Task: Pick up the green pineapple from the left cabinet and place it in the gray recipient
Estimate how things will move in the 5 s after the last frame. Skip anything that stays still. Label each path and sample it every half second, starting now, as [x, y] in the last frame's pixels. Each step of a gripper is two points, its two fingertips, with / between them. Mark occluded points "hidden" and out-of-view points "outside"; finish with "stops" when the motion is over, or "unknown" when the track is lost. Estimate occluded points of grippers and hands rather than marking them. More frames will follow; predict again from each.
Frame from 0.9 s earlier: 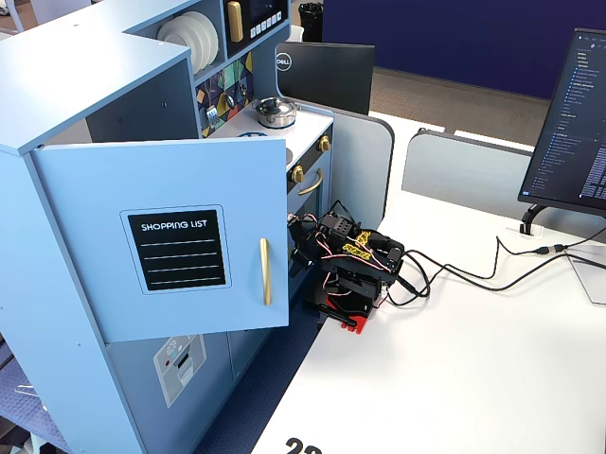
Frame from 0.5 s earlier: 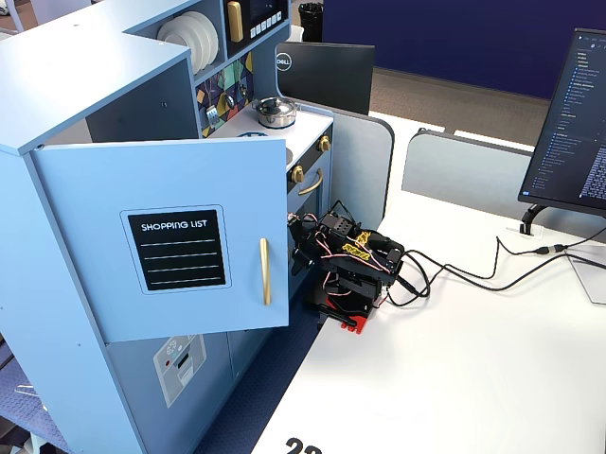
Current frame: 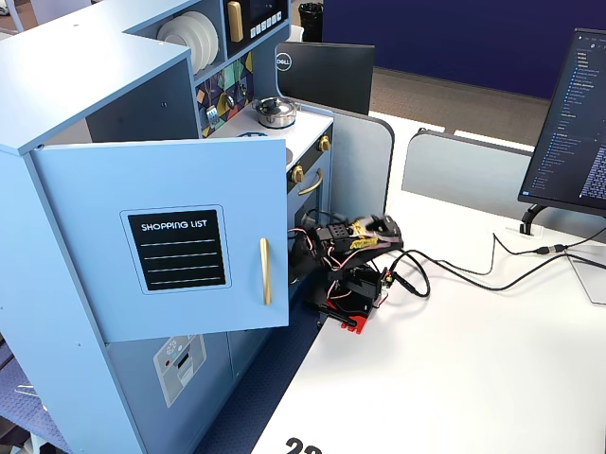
black robot gripper: [275, 301]/[271, 297] [248, 276]/[244, 265] [218, 260]/[215, 243] [208, 246]/[206, 231] [226, 229]/[224, 214] [245, 211]/[243, 198] [241, 187]/[240, 174] [224, 159]/[223, 146] [241, 191]/[238, 180] [267, 238]/[262, 228] [285, 270]/[280, 262]

